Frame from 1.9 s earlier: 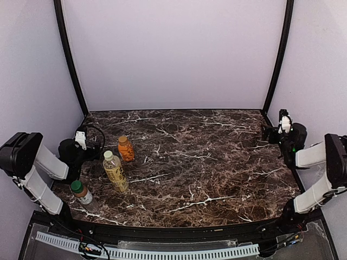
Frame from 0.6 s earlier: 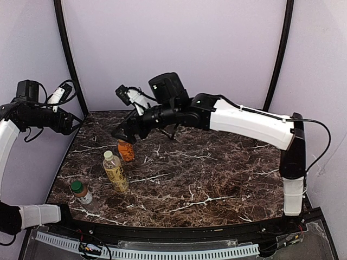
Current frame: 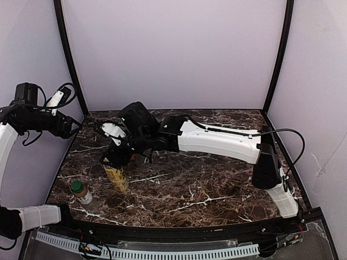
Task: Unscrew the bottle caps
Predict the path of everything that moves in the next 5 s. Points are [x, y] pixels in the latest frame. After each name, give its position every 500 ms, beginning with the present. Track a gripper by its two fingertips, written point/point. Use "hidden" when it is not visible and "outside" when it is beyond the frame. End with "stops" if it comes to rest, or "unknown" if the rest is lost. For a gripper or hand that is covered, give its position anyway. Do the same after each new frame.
yellow-labelled tea bottle: [116, 172] [116, 172] [125, 143] [134, 113] [134, 113] [133, 108] [129, 101] [129, 101] stops
cream bottle cap: hidden [108, 155] [131, 121] [154, 87] [155, 89] [156, 86] [153, 88] [159, 107] stops
robot's left gripper: [68, 119]/[82, 127] [68, 119]/[82, 127] [72, 119]/[84, 127] [93, 103]/[100, 120] [122, 102]/[128, 129] [128, 106]/[132, 119] [120, 96]/[124, 110] [124, 92]/[124, 104] [121, 90]/[121, 100] stops
robot's right gripper: [102, 161]/[110, 149] [105, 161]/[111, 152] [111, 153]/[114, 150] [148, 89]/[153, 88] [151, 88]/[155, 88] [150, 86]/[154, 86] [152, 95]/[162, 97] [153, 99]/[161, 104] [155, 106]/[160, 110] stops

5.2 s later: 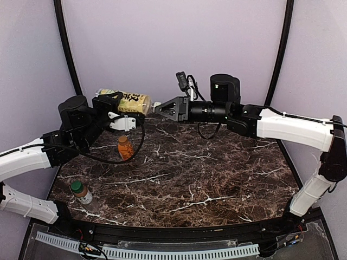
yellow-labelled tea bottle: [126, 102] [132, 118] [133, 123] [130, 107] [128, 103] [128, 103] [129, 104] [130, 114] [131, 135] [134, 135] [138, 125]
cream bottle cap: [157, 107] [156, 114] [158, 121] [159, 108] [159, 107] [159, 107] [159, 108] [158, 116] [154, 132] [158, 134] [164, 123]
robot's left gripper: [121, 94]/[122, 105] [123, 115]/[123, 129] [125, 124]/[125, 137] [122, 100]/[124, 112] [122, 95]/[124, 106] [122, 94]/[123, 105] [123, 95]/[124, 106] [124, 104]/[125, 116] [122, 136]/[120, 149] [128, 140]/[126, 153] [130, 120]/[130, 133]
robot's right gripper: [157, 109]/[160, 110] [150, 130]/[150, 130] [156, 126]/[163, 113] [163, 109]/[172, 114] [160, 106]/[165, 110] [159, 105]/[162, 108] [158, 106]/[161, 109] [156, 111]/[159, 110] [153, 139]/[153, 129] [151, 151]/[148, 114] [162, 104]/[175, 89]

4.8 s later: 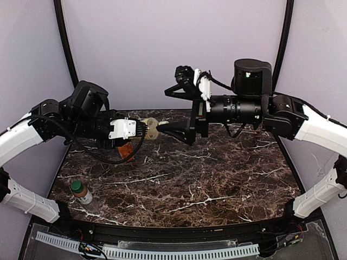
yellow-labelled tea bottle: [138, 129] [138, 118] [138, 116] [135, 134] [135, 145] [138, 134] [135, 112] [134, 107] [134, 107] [134, 111] [134, 133]
cream bottle cap: [164, 127] [165, 115] [164, 114] [159, 133] hidden [164, 131] [162, 110] [162, 105] [162, 105] [160, 109] [158, 130]
robot's left gripper: [130, 126]/[130, 139] [129, 113]/[130, 126] [129, 112]/[130, 125] [128, 126]/[127, 138] [125, 142]/[122, 154] [129, 132]/[128, 145] [127, 105]/[129, 116] [125, 100]/[127, 112] [126, 101]/[127, 112] [126, 102]/[128, 113] [126, 129]/[125, 141]
robot's right gripper: [158, 127]/[166, 93] [164, 107]/[176, 109] [162, 113]/[166, 114] [158, 131]/[161, 126] [156, 151]/[155, 137] [157, 148]/[163, 113] [165, 111]/[177, 114] [161, 106]/[167, 111] [161, 105]/[166, 109] [161, 106]/[163, 108] [157, 137]/[159, 130]

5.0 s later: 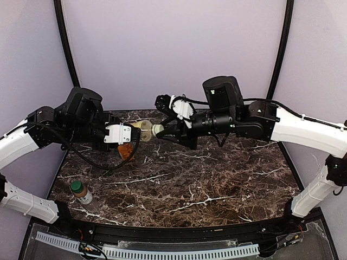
yellow-labelled tea bottle: [133, 132] [136, 145] [137, 142] [136, 116] [135, 108] [135, 108] [136, 119] [136, 134] [137, 146] [136, 142] [127, 101]
cream bottle cap: [158, 130] hidden [162, 142] [164, 116] [164, 108] [163, 108] [162, 115] hidden hidden [222, 105] [243, 166]
robot's left gripper: [126, 127]/[125, 139] [126, 143]/[124, 154] [128, 138]/[127, 148] [129, 109]/[130, 119] [127, 102]/[129, 112] [127, 102]/[128, 111] [127, 114]/[128, 124] [130, 140]/[128, 149] [128, 144]/[126, 153] [127, 139]/[126, 148] [119, 106]/[121, 114]
robot's right gripper: [157, 136]/[159, 128] [159, 150]/[158, 141] [159, 158]/[160, 123] [169, 104]/[181, 104] [164, 102]/[171, 106] [162, 106]/[165, 107] [160, 120]/[163, 115] [165, 148]/[163, 138] [172, 148]/[170, 139] [223, 103]/[227, 97] [240, 167]/[245, 166]

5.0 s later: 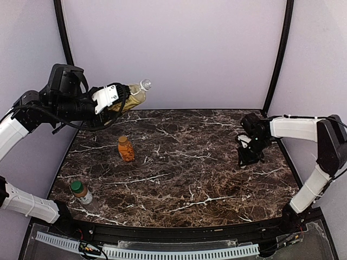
yellow-labelled tea bottle: [127, 101] [126, 104] [128, 109] [129, 110] [129, 112] [144, 115] [205, 127] [248, 136] stops
cream bottle cap: [243, 165] [239, 171] stops
robot's left gripper: [120, 107]/[122, 115] [120, 108]/[122, 116] [124, 115]/[126, 122] [129, 115]/[129, 123] [129, 116]/[130, 124] [128, 105]/[131, 133] [104, 112]/[114, 135] [85, 132]/[98, 149] [82, 132]/[97, 147] [83, 133]/[97, 147] [97, 111]/[109, 122]
robot's right gripper: [240, 165]/[245, 164] [235, 172]/[246, 171] [196, 120]/[213, 108] [138, 98]/[147, 78] [137, 88]/[140, 81] [145, 87]/[148, 82] [230, 91]/[236, 89] [246, 117]/[251, 116] [241, 120]/[257, 117] [241, 101]/[260, 97] [242, 87]/[257, 84]

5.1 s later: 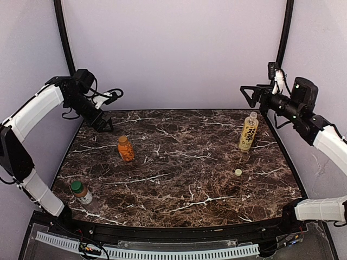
small orange bottle: [126, 149] [126, 149] [126, 146] [134, 145] [136, 140] [139, 139] [140, 135] [144, 110] [139, 98] [135, 102] [132, 105]
robot's left gripper: [101, 119]/[112, 131] [114, 130]/[124, 142] [123, 136]/[127, 141] [132, 135]/[135, 141] [131, 127]/[131, 137] [134, 124]/[133, 134] [134, 121]/[134, 134] [112, 87]/[119, 108] [133, 94]/[133, 112] [134, 97]/[132, 111] [135, 98]/[134, 110]
robot's right gripper: [241, 89]/[256, 87] [230, 99]/[244, 96] [225, 103]/[240, 101] [206, 117]/[217, 106] [154, 151]/[158, 129] [142, 150]/[146, 131] [142, 150]/[144, 137] [144, 116]/[150, 108] [137, 118]/[138, 104] [133, 119]/[132, 104] [131, 121]/[132, 106]

